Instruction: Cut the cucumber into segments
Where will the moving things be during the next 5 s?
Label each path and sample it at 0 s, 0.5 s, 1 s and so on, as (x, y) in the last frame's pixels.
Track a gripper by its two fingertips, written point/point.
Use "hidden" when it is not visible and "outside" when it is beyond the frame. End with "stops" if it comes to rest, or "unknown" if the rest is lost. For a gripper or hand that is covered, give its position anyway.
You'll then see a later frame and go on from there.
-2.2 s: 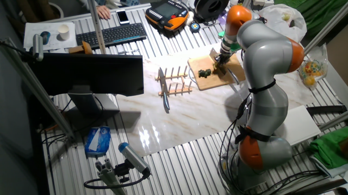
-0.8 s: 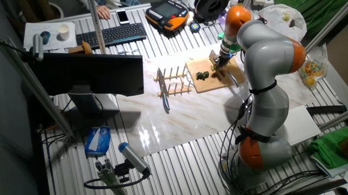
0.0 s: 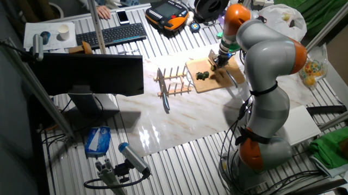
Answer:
steel cleaver: (221, 68) (219, 67) (215, 69) (214, 69) (214, 69) (214, 69) (213, 70) (212, 69) (208, 68) (203, 69) (197, 72)
robot gripper: (217, 66)/(220, 65) (217, 65)/(219, 64) (213, 66)/(215, 65) (211, 66)/(214, 65) (211, 67)/(213, 66) (210, 67)/(213, 66) (210, 67)/(213, 66) (209, 66)/(211, 65) (206, 64)/(208, 63) (201, 65)/(203, 64) (195, 68)/(198, 67)

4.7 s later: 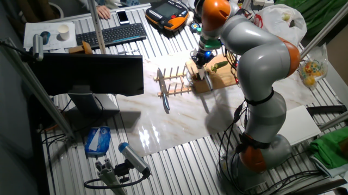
steel cleaver: (201, 70) (195, 73) (195, 73) (196, 73) (196, 74) (195, 74) (192, 75) (191, 77) (190, 78) (188, 80) (187, 80)
robot gripper: (198, 66)/(201, 65) (193, 69)/(196, 68) (193, 69)/(195, 68) (194, 68)/(196, 68) (194, 69)/(196, 68) (192, 69)/(194, 69) (190, 71)/(192, 70) (189, 72)/(191, 71) (188, 73)/(190, 73) (186, 75)/(188, 75) (184, 75)/(186, 74)

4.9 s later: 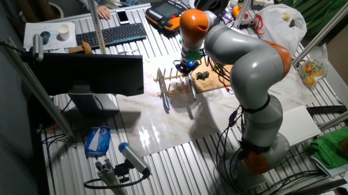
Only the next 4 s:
robot gripper: (184, 75)/(186, 74) (184, 75)/(186, 75) (183, 76)/(185, 75) (182, 76)/(184, 76) (182, 77)/(184, 77) (182, 78)/(184, 78) (178, 79)/(188, 76) (178, 75)/(189, 73) (182, 74)/(192, 72)

